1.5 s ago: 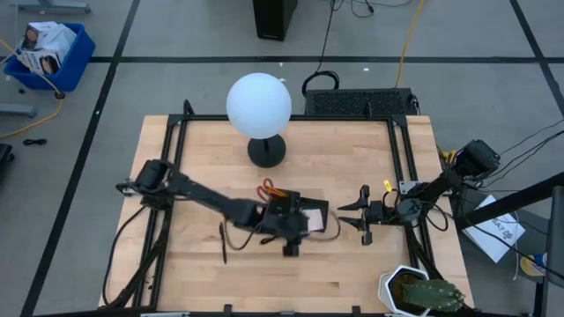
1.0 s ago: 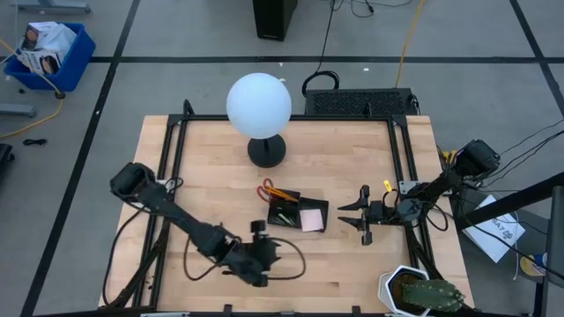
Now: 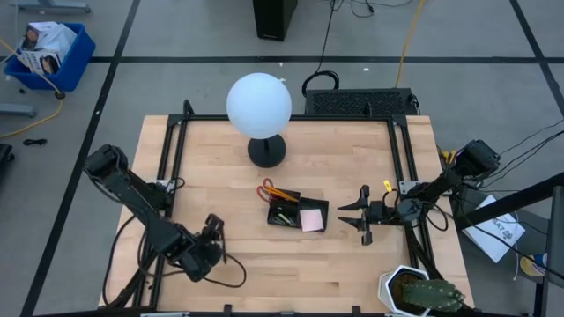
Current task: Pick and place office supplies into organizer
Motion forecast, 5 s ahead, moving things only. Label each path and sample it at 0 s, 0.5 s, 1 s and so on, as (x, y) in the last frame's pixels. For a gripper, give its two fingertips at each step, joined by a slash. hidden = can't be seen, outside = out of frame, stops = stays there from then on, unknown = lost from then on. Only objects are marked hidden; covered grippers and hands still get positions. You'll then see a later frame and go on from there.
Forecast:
black pen: (223, 242) (223, 242) (223, 242) (223, 242) (223, 242) (227, 242) (229, 242) (229, 242) hidden hidden (272, 234)
robot's left gripper: (220, 238)/(216, 246) (223, 235)/(217, 241) (223, 235)/(216, 240) (226, 239)/(220, 243) (230, 243)/(224, 248) (231, 250)/(225, 255) (233, 253)/(227, 258) (228, 254)/(225, 256) (233, 257)/(231, 259) (249, 254)/(248, 256) (273, 234)/(273, 237)

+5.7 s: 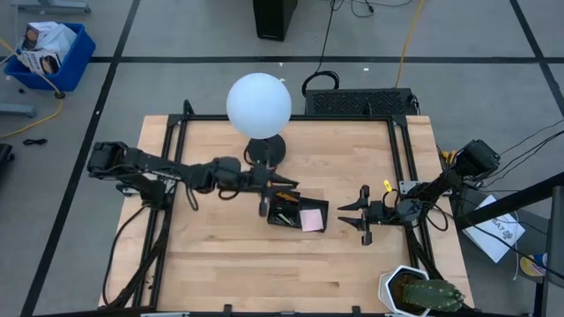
black pen: (291, 188) (293, 195) (288, 198) (285, 201) stops
robot's left gripper: (296, 186)/(296, 188) (302, 194)/(302, 195) (302, 191)/(302, 194) (294, 209)/(294, 209) (254, 207)/(254, 207) (230, 203)/(230, 204) (228, 207)/(227, 208) (228, 207)/(227, 207) (225, 207)/(224, 208) (221, 211)/(220, 211) (221, 210)/(220, 210)
robot's right gripper: (339, 217)/(339, 209) (339, 217)/(339, 209) (339, 217)/(339, 209) (339, 217)/(339, 209) (339, 217)/(339, 209) (339, 217)/(339, 209) (338, 214)/(337, 206) (339, 206)/(337, 198) (350, 203)/(348, 195) (359, 201)/(357, 193) (356, 203)/(354, 196)

